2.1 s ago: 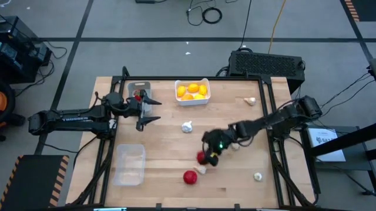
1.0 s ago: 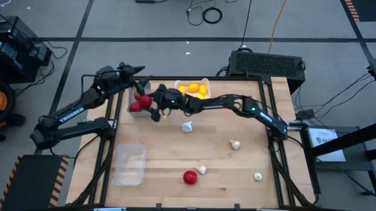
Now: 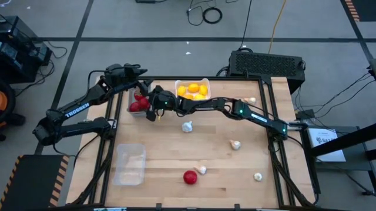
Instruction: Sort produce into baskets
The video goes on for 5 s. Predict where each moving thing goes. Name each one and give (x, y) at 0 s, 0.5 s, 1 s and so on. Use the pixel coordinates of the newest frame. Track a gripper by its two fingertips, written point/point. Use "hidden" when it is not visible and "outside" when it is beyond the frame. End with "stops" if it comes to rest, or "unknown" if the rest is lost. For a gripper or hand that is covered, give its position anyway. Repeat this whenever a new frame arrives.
robot's left gripper: (147, 71)/(154, 79) (147, 69)/(154, 77) (147, 72)/(154, 80) (153, 80)/(159, 89) (158, 87)/(163, 96) (163, 96)/(166, 107) (167, 118)/(166, 129) (165, 134)/(162, 147) (165, 137)/(162, 150) (167, 151)/(163, 164) (166, 159)/(161, 172)
robot's right gripper: (139, 107)/(144, 94) (142, 106)/(146, 93) (150, 108)/(153, 94) (166, 132)/(168, 117) (165, 143)/(166, 128) (165, 153)/(167, 138) (168, 175)/(173, 158) (174, 196)/(179, 178) (181, 210)/(186, 191) outside/(191, 192) (187, 207)/(191, 189)

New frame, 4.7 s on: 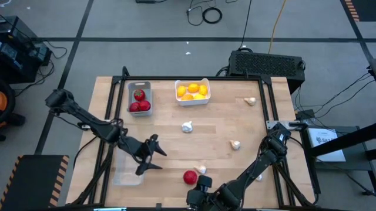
red tomato: (190, 177) (190, 177) (190, 177) hidden hidden hidden hidden (154, 149) (151, 127) (145, 90) (144, 88)
robot's left gripper: (167, 156)/(162, 168) (166, 158)/(162, 171) (164, 154)/(160, 166) (155, 143)/(151, 157) (154, 142)/(151, 155) (155, 141)/(151, 155) (155, 139)/(152, 153) (155, 127)/(154, 141) (139, 93)/(143, 106) (136, 79)/(142, 91) (140, 80)/(147, 91)
robot's right gripper: (189, 210)/(192, 191) (185, 202)/(188, 183) (182, 189)/(184, 171) (185, 185)/(188, 169) (188, 182)/(192, 167) (186, 181)/(189, 169) (178, 184)/(180, 171) (157, 170)/(157, 157) (138, 131)/(142, 119) (138, 94)/(143, 85) (138, 87)/(143, 79)

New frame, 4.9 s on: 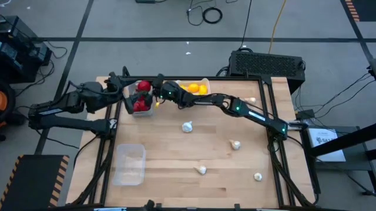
robot's left gripper: (139, 79)/(146, 91) (147, 81)/(153, 93) (147, 80)/(154, 92) (147, 81)/(153, 93) (148, 87)/(153, 99) (159, 113)/(158, 126) (174, 129)/(173, 142) (182, 136)/(182, 148) (182, 130)/(186, 141) (186, 127)/(191, 136) (186, 117)/(192, 126)
robot's right gripper: (137, 88)/(142, 80) (138, 89)/(143, 80) (137, 89)/(144, 79) (138, 94)/(144, 83) (159, 110)/(163, 98) (191, 135)/(194, 120) (207, 145)/(213, 131) (208, 144)/(215, 131) (208, 144)/(212, 129) (212, 149)/(215, 134) (212, 149)/(216, 135)

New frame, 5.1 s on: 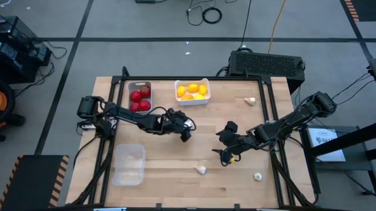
large white garlic bulb: (187, 127) (187, 127) (187, 127) (187, 127) (187, 127) (186, 127) (179, 135) (150, 155) (133, 161) (133, 162) hidden
robot's left gripper: (185, 117)/(192, 126) (184, 119)/(191, 128) (184, 121)/(190, 130) (183, 121)/(190, 129) (183, 121)/(189, 130) (183, 123)/(188, 130) (179, 127)/(182, 135) (145, 157)/(146, 166) (131, 157)/(133, 167) stops

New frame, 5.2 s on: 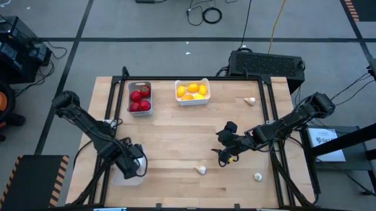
cream garlic bulb: (201, 169) (201, 169) (201, 169) (201, 169) (201, 169) (201, 169) hidden hidden hidden (182, 173) (152, 178)
robot's left gripper: (135, 155)/(137, 166) (135, 157)/(137, 169) (160, 160)/(159, 173) (192, 169)/(191, 182) (206, 166)/(204, 178) (205, 164)/(203, 176) (202, 164)/(200, 175) (201, 164)/(199, 175) (201, 166)/(200, 172) (194, 170)/(193, 177) (151, 182)/(151, 189)

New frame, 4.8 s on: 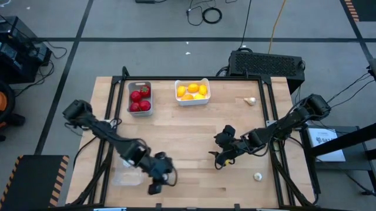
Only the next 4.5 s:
cream garlic bulb: (164, 176) (134, 182) (133, 179) (134, 178) hidden (133, 178) stops
robot's left gripper: (170, 177)/(169, 184) (134, 182)/(134, 189) (132, 172)/(133, 181) (134, 169)/(135, 179) (151, 168)/(151, 179) (177, 163)/(176, 175) (182, 158)/(181, 170) (181, 162)/(181, 173) stops
robot's right gripper: (209, 151)/(214, 138) (208, 151)/(213, 138) (208, 152)/(213, 138) (208, 154)/(213, 141) (225, 162)/(229, 149) (222, 151)/(228, 138) (229, 146)/(237, 133) (233, 148)/(242, 137) (231, 148)/(238, 139) (230, 147)/(234, 141)

